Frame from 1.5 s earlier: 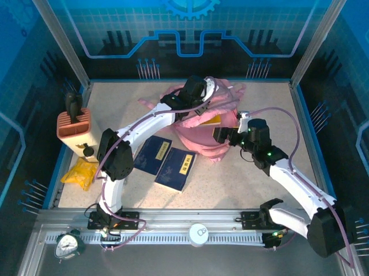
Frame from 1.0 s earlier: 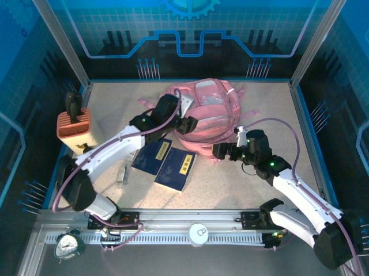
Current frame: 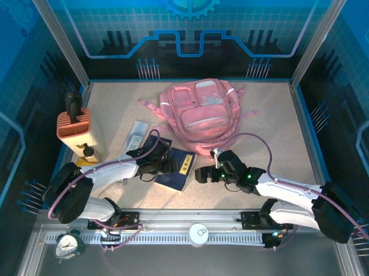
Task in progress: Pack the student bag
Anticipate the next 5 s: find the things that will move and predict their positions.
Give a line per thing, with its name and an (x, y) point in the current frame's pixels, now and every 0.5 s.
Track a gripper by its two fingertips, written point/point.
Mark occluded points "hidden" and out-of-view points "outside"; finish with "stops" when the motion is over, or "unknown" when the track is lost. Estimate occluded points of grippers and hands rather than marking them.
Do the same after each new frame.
navy book with yellow label: (175, 170) (179, 172) (183, 174) (186, 176) (186, 176) (185, 176) (185, 174) (183, 170) (181, 165) (185, 146) (186, 136)
robot's left gripper: (163, 168)/(174, 167) (173, 179)/(182, 178) (167, 180)/(174, 178) (165, 183)/(170, 181) (165, 183)/(170, 181) (166, 183)/(170, 181) (167, 182)/(170, 181) (167, 182)/(171, 181) (160, 168)/(169, 163) (165, 157)/(173, 152) (176, 148)/(177, 147)
robot's right gripper: (197, 172)/(213, 169) (199, 171)/(216, 169) (195, 173)/(207, 173) (193, 178)/(203, 178) (191, 179)/(201, 178) (191, 178)/(199, 177) (193, 177)/(199, 177) (195, 175)/(196, 175) (193, 169)/(193, 169) (197, 147)/(197, 147) (200, 139)/(201, 139)

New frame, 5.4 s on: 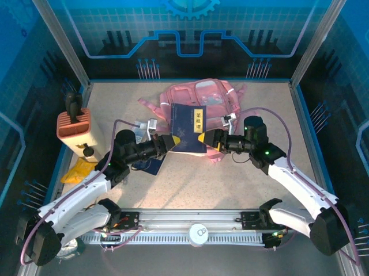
pink backpack: (201, 117) (201, 117) (201, 117) (201, 117) (201, 117) (201, 117) (201, 117) (201, 117) (202, 118) (202, 122) (203, 125)
navy book with yellow label: (188, 129) (192, 121) (191, 123) (210, 128) (232, 137) (242, 143) (243, 144) (242, 144) (242, 145) (227, 142) (213, 135)
robot's left gripper: (179, 141)/(180, 140) (183, 133)/(184, 133) (182, 136)/(183, 135) (169, 132)/(176, 132) (193, 133)/(202, 138) (218, 139)/(225, 144) (217, 137)/(223, 141) (220, 135)/(224, 138) (222, 133)/(222, 133) (219, 115)/(219, 115) (218, 112)/(219, 112)
robot's right gripper: (200, 138)/(206, 142) (198, 139)/(201, 143) (201, 141)/(201, 142) (216, 143)/(217, 144) (236, 151)/(237, 152) (244, 157)/(245, 158) (244, 158)/(245, 159) (244, 157)/(245, 158) (243, 157)/(244, 158) (232, 156)/(234, 157) (213, 141)/(215, 142)

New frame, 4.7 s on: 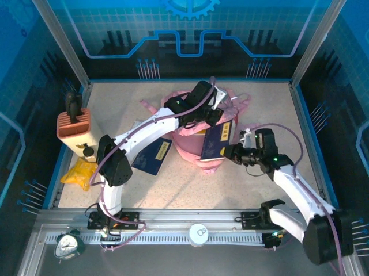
navy book with yellow label: (217, 140) (210, 132) (203, 125) (201, 122) (200, 117) (202, 116) hidden hidden hidden hidden hidden
robot's left gripper: (219, 115)/(219, 115) (218, 111)/(218, 111) (218, 110)/(218, 110) (220, 106)/(220, 107) (222, 104)/(222, 104) (221, 105)/(222, 105) (221, 123)/(221, 123) (207, 131)/(215, 134) (157, 144)/(169, 144) (144, 161)/(154, 159) (151, 169)/(159, 167)
robot's right gripper: (222, 152)/(223, 153) (209, 132)/(212, 135) (216, 136)/(223, 140) (203, 148)/(205, 148) (200, 133)/(204, 134) (205, 142)/(219, 141) (216, 157)/(235, 154) (210, 159)/(227, 154) (191, 175)/(207, 167) (173, 178)/(189, 169) (174, 171)/(191, 164)

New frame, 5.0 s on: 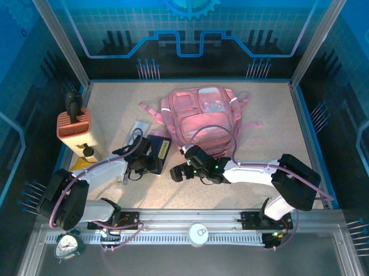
navy book with yellow label: (153, 155) (159, 161) (163, 165) (163, 165) (163, 165) (163, 165) (162, 164) (161, 164) (161, 163) (165, 158) (177, 144)
robot's left gripper: (151, 169)/(159, 167) (170, 178)/(178, 176) (156, 166)/(165, 163) (142, 173)/(151, 169) (147, 174)/(154, 171) (149, 174)/(154, 171) (149, 174)/(154, 172) (149, 174)/(154, 172) (149, 174)/(155, 171) (142, 163)/(154, 157) (151, 150)/(162, 142)
robot's right gripper: (174, 171)/(191, 164) (181, 162)/(198, 157) (184, 163)/(201, 158) (167, 164)/(182, 159) (167, 171)/(180, 167) (166, 171)/(178, 167) (166, 167)/(176, 164) (169, 165)/(174, 164) (170, 164)/(170, 164) (176, 158)/(176, 158) (192, 146)/(192, 146)

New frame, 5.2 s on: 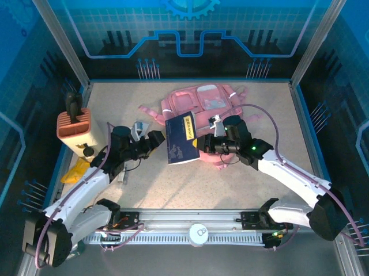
navy book with yellow label: (182, 138) (183, 136) (186, 132) (190, 126) (191, 125) (201, 128) (222, 135) (235, 143) (239, 143) (241, 142) (235, 140)
robot's left gripper: (157, 145)/(166, 137) (171, 141)/(175, 137) (175, 136)/(175, 136) (180, 125)/(180, 124) (179, 129)/(180, 128) (179, 132)/(184, 130) (188, 139)/(197, 142) (200, 137)/(210, 146) (202, 135)/(212, 145) (205, 134)/(210, 140) (207, 132)/(208, 133)
robot's right gripper: (195, 143)/(195, 143) (196, 142)/(197, 142) (198, 141)/(200, 141) (195, 139)/(203, 145) (199, 139)/(201, 140) (209, 141)/(210, 142) (230, 148)/(231, 149) (239, 155)/(240, 156) (243, 155)/(243, 156) (245, 154)/(246, 155) (248, 155)/(248, 156)

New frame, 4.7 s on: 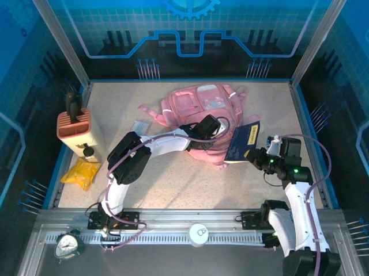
navy book with yellow label: (242, 142) (231, 138) (219, 135) (204, 127) (198, 124) (198, 122) (197, 120) hidden hidden hidden hidden
robot's left gripper: (206, 133)/(209, 137) (206, 125)/(206, 125) (198, 104)/(198, 105) (198, 103)/(198, 103) (198, 105)/(199, 105) (199, 107)/(199, 107) (202, 112)/(202, 112) (218, 124)/(224, 124) (182, 132)/(192, 130) (167, 142)/(174, 136) (177, 139)/(177, 139)
robot's right gripper: (246, 154)/(247, 155) (251, 154)/(252, 154) (231, 149)/(232, 149) (209, 134)/(211, 136) (208, 143)/(215, 146) (203, 135)/(206, 136) (217, 139)/(225, 141) (232, 153)/(246, 156) (225, 158)/(239, 160) (217, 165)/(233, 166) (215, 163)/(231, 166)

